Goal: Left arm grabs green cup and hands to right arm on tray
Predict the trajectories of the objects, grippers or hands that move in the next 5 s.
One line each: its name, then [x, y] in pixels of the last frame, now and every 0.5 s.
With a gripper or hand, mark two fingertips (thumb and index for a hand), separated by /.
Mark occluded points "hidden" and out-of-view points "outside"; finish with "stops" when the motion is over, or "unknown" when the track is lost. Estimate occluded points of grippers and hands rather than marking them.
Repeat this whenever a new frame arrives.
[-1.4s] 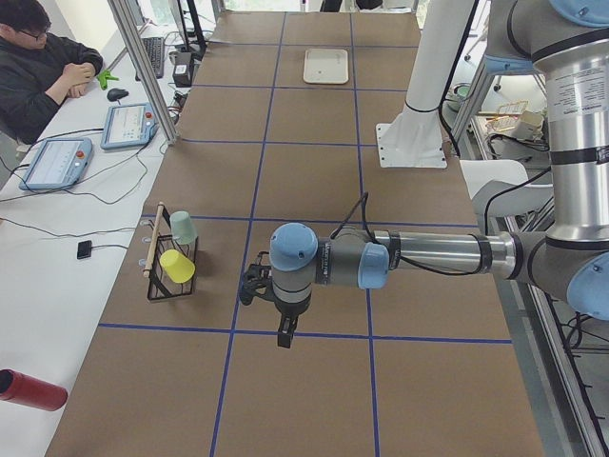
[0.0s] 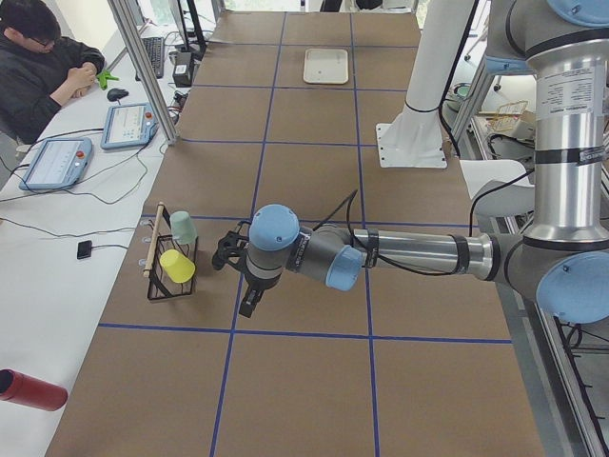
robot's left gripper: [249, 312]/[264, 281] [228, 274]/[244, 246] [216, 240]/[227, 214] [191, 222]/[198, 200] [168, 219]/[176, 201] [167, 221]/[175, 205] [171, 225]/[180, 210] [173, 229]/[181, 214] [175, 230]/[184, 215] stops
robot's right gripper: [302, 6]/outside [298, 9]/[295, 0] [295, 14]/[292, 6] [290, 23]/[287, 15] [288, 26]/[286, 18] stops

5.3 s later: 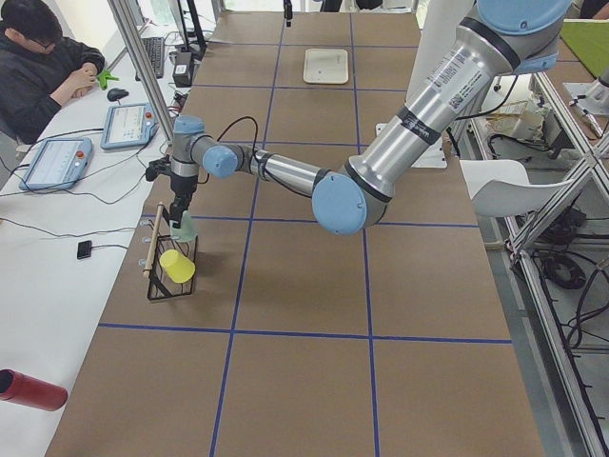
pale green cup: [183, 227] [183, 214] [184, 201] [188, 188] [204, 166] [231, 135] [250, 112] hidden hidden hidden hidden
person's left hand: [82, 87]/[75, 96] [71, 57]/[64, 60] [60, 27]/[53, 25] [55, 9]/[46, 5] [55, 6]/[45, 1] [56, 8]/[45, 2] stops
robot's left gripper: [176, 226]/[183, 215] [174, 220]/[182, 210] [176, 207]/[184, 197] [182, 186]/[189, 174] [197, 170]/[200, 156] [230, 138]/[230, 122] [260, 109]/[257, 92] [287, 90]/[283, 71] [310, 75]/[302, 57] [317, 56]/[309, 37] [316, 53]/[309, 33]
robot's right gripper: [288, 27]/[285, 19] [288, 27]/[285, 19] [288, 27]/[285, 19] [287, 27]/[285, 19] [281, 29]/[280, 23] [276, 36]/[277, 34] [275, 36]/[278, 40] [282, 30]/[285, 41] [302, 30]/[304, 51] [319, 21]/[320, 47] [323, 12]/[324, 39]

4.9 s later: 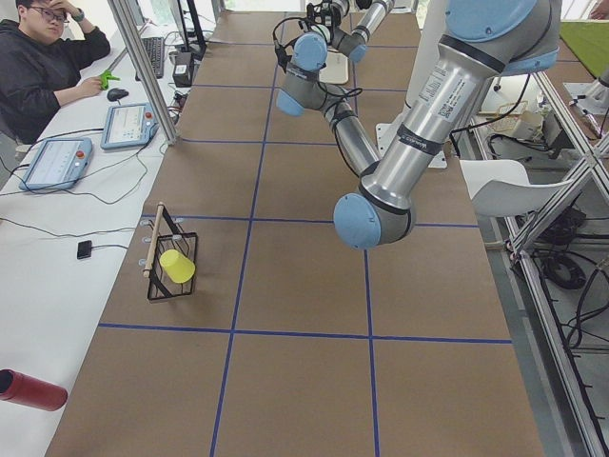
robot's left gripper: [316, 52]/[309, 33] [319, 55]/[311, 36] [322, 57]/[314, 38] [324, 59]/[316, 41] [325, 60]/[317, 41] [326, 57]/[319, 39] [327, 57]/[319, 38] [327, 57]/[319, 38] stops
robot's right gripper: [323, 12]/[324, 40] [321, 12]/[323, 41] [319, 16]/[321, 45] [318, 16]/[321, 44] [318, 18]/[321, 41] [318, 22]/[320, 39] [318, 23]/[320, 39] [319, 28]/[320, 35] [319, 32]/[319, 36] stops

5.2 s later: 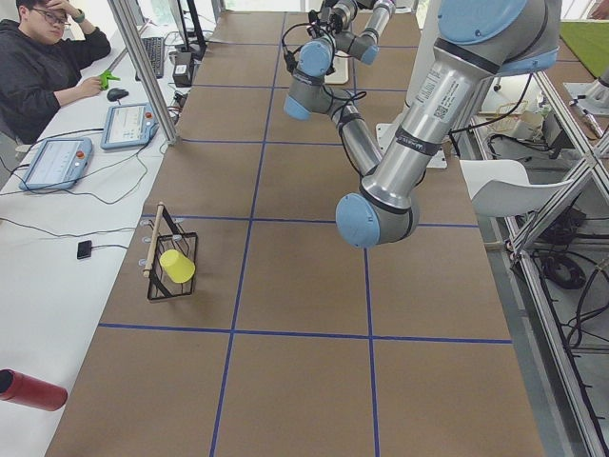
pale green cup: [325, 44] [310, 49] [294, 54] [278, 59] [281, 49] [287, 40] [297, 32] [304, 35] [310, 43] [316, 51] [319, 56]
robot's left gripper: [328, 62]/[317, 35] [320, 69]/[313, 41] [298, 103]/[297, 74] [266, 129]/[270, 100] [251, 171]/[261, 146] [255, 234]/[270, 210] [263, 283]/[280, 256] [259, 318]/[280, 290] [257, 320]/[278, 292] stops
robot's right gripper: [320, 36]/[320, 38] [298, 42]/[298, 43] [284, 52]/[284, 53] [275, 55]/[275, 55] [275, 49]/[275, 49] [286, 38]/[286, 38] [295, 30]/[295, 30] [304, 30]/[304, 30] [307, 45]/[307, 44] [314, 53]/[314, 52] [318, 59]/[318, 58]

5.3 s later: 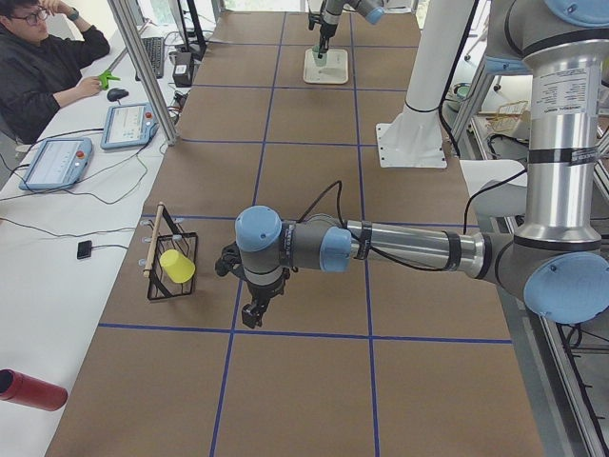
person's left hand: [50, 10]/[41, 4] [51, 19]/[43, 14] [52, 28]/[46, 23] stops
robot's left gripper: [257, 322]/[278, 294] [257, 322]/[278, 294] [257, 322]/[278, 294] [257, 322]/[278, 294] [257, 322]/[278, 294] [259, 325]/[279, 296] [263, 340]/[279, 309] [260, 354]/[276, 321] [262, 357]/[278, 323] [264, 357]/[279, 324] [261, 347]/[276, 314]
robot's right gripper: [319, 60]/[319, 59] [319, 61]/[319, 60] [319, 62]/[319, 60] [320, 65]/[319, 54] [315, 51]/[313, 41] [303, 24]/[299, 13] [301, 7]/outside [312, 4]/outside stops

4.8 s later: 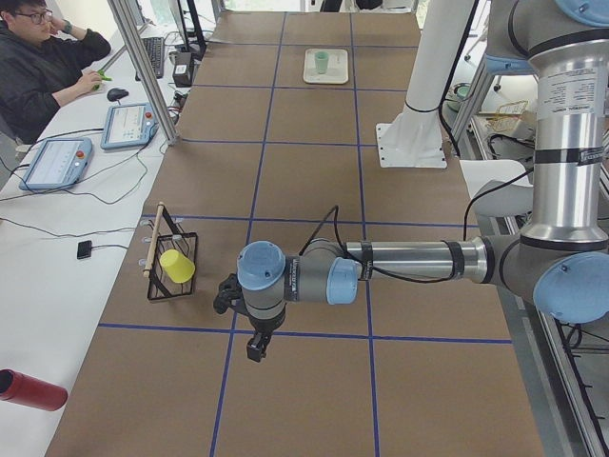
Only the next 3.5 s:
robot's left gripper: [262, 354]/[278, 320] [264, 337]/[277, 304] stops

